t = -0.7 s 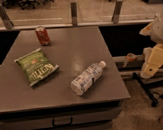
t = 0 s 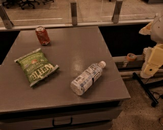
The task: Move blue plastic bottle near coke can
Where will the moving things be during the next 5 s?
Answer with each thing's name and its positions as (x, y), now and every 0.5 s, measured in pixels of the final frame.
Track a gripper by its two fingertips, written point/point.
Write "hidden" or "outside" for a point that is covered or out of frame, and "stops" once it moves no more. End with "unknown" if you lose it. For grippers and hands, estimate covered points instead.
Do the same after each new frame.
clear plastic bottle with blue label: (88, 78) (88, 78) (88, 78) (88, 78) (88, 78) (88, 78) (88, 78) (88, 78) (87, 76) (88, 69) (90, 56)
robot gripper with yellow fingers: (139, 32)/(144, 77) (113, 42)/(128, 86) (91, 52)/(116, 93) (90, 51)/(116, 92) (87, 52)/(113, 91) (82, 53)/(109, 89) (77, 54)/(106, 87) (75, 59)/(101, 87) (77, 64)/(95, 83) (81, 63)/(92, 76) (83, 50)/(93, 63)

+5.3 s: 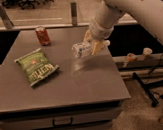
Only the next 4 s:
clear plastic bottle with blue label: (90, 48) (84, 41) (77, 39) (70, 39) (62, 39) (59, 41) (57, 44) stops
robot gripper with yellow fingers: (84, 43)/(92, 55) (78, 36)/(85, 47) (72, 34)/(78, 45) (65, 34)/(71, 45) (57, 33)/(64, 44) (54, 36)/(61, 47) (51, 31)/(65, 51) (52, 26)/(70, 52) (57, 25)/(76, 51)

